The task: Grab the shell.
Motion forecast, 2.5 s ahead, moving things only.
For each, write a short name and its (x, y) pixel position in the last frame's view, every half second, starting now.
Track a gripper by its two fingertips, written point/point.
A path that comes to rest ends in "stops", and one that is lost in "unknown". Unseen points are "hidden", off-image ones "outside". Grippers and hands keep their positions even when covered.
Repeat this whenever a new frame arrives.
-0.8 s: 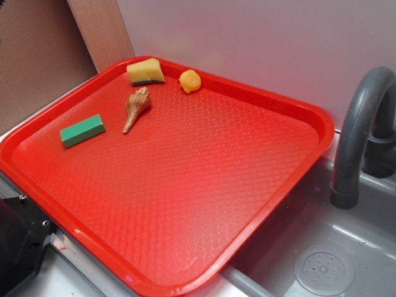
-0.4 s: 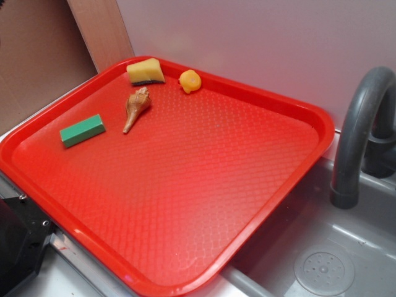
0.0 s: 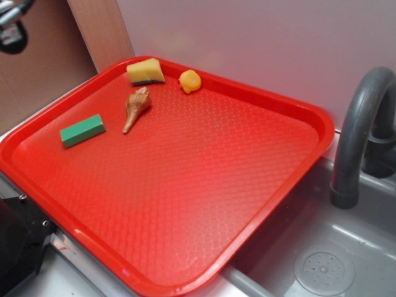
robot's right gripper: outside/(15, 36) (30, 50)/(67, 47) (81, 69)/(117, 65) (127, 82)/(162, 84) (131, 101)/(164, 107) (131, 103)/(155, 108)

